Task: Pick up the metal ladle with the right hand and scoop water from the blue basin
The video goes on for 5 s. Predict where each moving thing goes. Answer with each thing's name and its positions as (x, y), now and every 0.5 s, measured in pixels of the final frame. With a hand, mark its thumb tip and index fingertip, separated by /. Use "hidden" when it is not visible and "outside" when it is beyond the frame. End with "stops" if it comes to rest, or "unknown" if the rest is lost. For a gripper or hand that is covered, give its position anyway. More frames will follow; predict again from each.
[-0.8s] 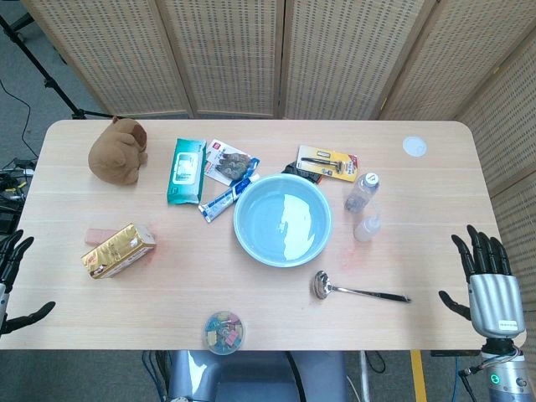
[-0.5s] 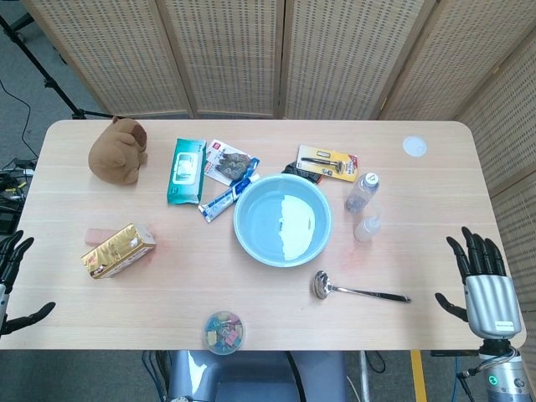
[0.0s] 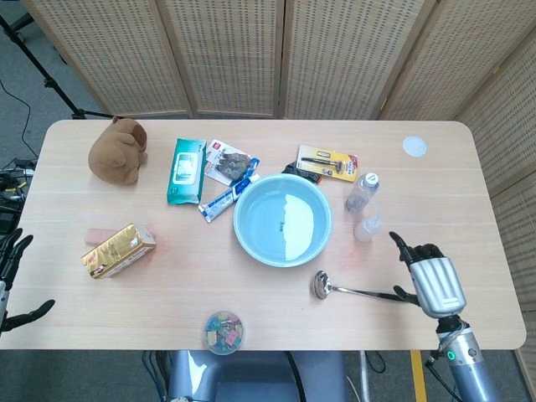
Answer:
metal ladle: (361, 291) (361, 291) (361, 291) (361, 291) (361, 291) (361, 291) (361, 289) (361, 295) (357, 293) (348, 288) (322, 245)
right robot hand: (395, 287)/(390, 233) (383, 295)/(379, 255) (382, 302)/(380, 276) (380, 297)/(379, 279) (380, 300)/(380, 282) (381, 301)/(381, 285) (383, 296)/(382, 287) (382, 295)/(381, 289) (380, 290)/(379, 285) (372, 281)/(371, 276) (352, 235)/(351, 231)

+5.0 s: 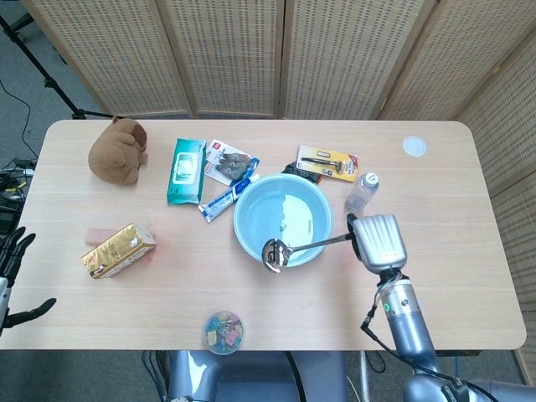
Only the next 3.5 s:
metal ladle: (322, 245) (307, 213) (315, 203) (319, 197) (319, 200) (321, 215) (322, 220) (320, 214)
right robot hand: (352, 235)/(351, 231) (332, 207)/(330, 201) (332, 197)/(333, 187) (330, 191)/(332, 179) (328, 195)/(328, 182) (329, 209)/(330, 196) (332, 215)/(332, 205) (333, 211)/(332, 204)

